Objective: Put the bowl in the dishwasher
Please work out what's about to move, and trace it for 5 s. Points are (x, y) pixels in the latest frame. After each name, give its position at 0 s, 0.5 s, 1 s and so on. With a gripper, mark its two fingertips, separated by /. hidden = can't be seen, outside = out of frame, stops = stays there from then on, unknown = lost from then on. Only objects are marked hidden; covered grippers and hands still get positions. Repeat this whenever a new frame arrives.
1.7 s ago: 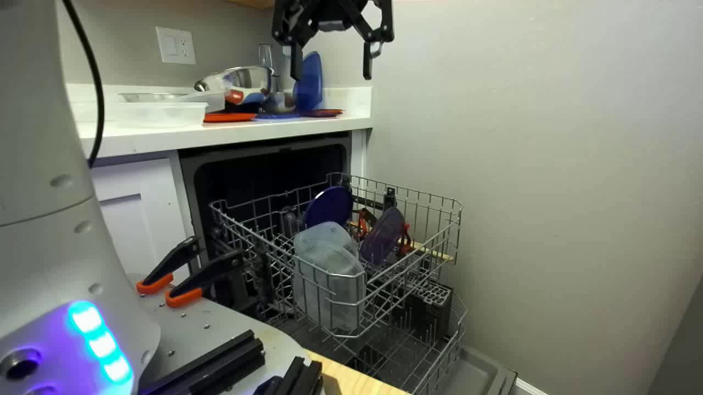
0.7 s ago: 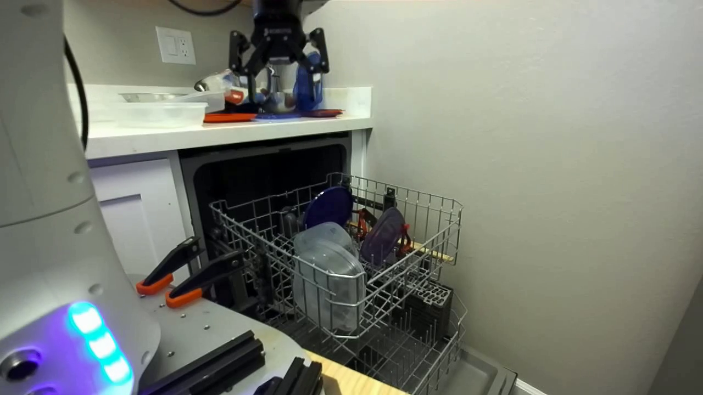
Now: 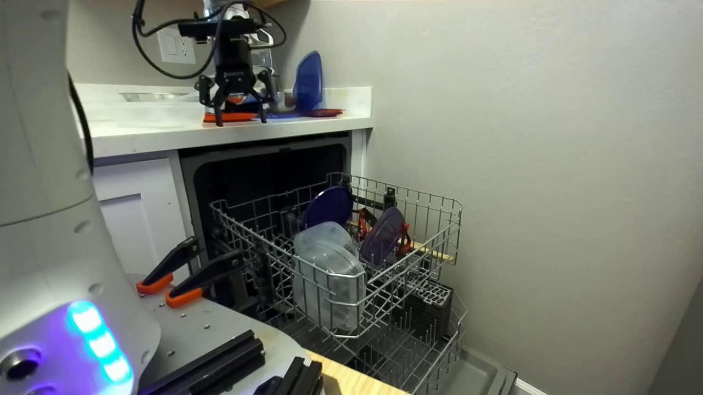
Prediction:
clear plastic bowl: (159, 114) (159, 114) (159, 114) (159, 114) (159, 114) (162, 113) (177, 106) (192, 100) (215, 78) (248, 59) (288, 107)
gripper: (263, 122)/(223, 126) (232, 117)/(197, 119) (219, 75)/(184, 78) (227, 83)/(194, 84) (216, 114)/(183, 106) (210, 127)/(187, 121) (207, 125)/(201, 123) (230, 108)/(228, 107) (262, 73)/(259, 73) (294, 32)/(292, 34) (326, 84)/(324, 85)

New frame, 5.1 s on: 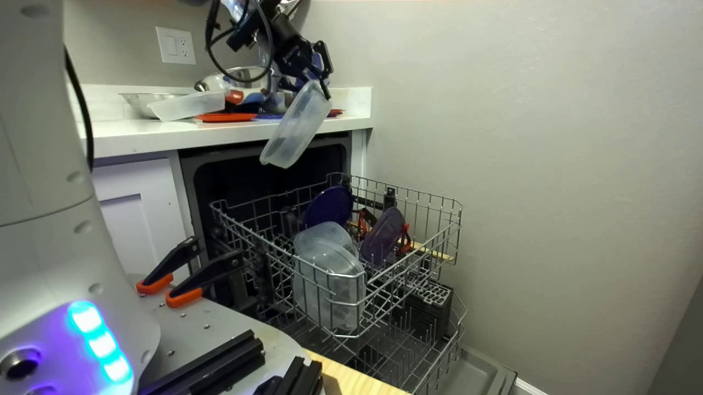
clear plastic bowl: (297, 125) (301, 147) (305, 170) (307, 180) (307, 186) (296, 202) (285, 204) (291, 205) stops
gripper: (331, 99)/(330, 101) (341, 128)/(340, 130) (334, 144)/(333, 145) (331, 153)/(330, 155) (332, 158)/(331, 159) (317, 172)/(312, 176) (301, 174)/(283, 187) (286, 182)/(254, 192) (282, 186)/(248, 190) (302, 173)/(269, 179) (320, 171)/(287, 172)

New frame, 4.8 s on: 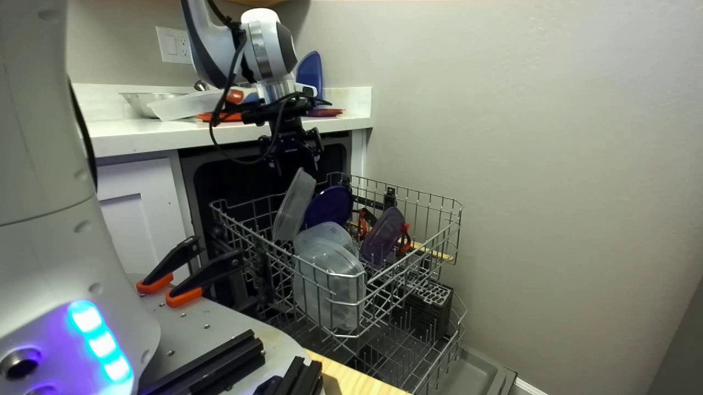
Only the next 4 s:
clear plastic bowl: (293, 205) (293, 206) (293, 206) (293, 207) (284, 208) (269, 216) (264, 226) stops
gripper: (314, 171)/(281, 176) (322, 173)/(290, 170) (333, 180)/(302, 179) (337, 184)/(305, 186) (322, 193)/(291, 195) (285, 190)/(253, 183) (289, 190)/(258, 178) (298, 189)/(266, 179) (303, 184)/(270, 175)

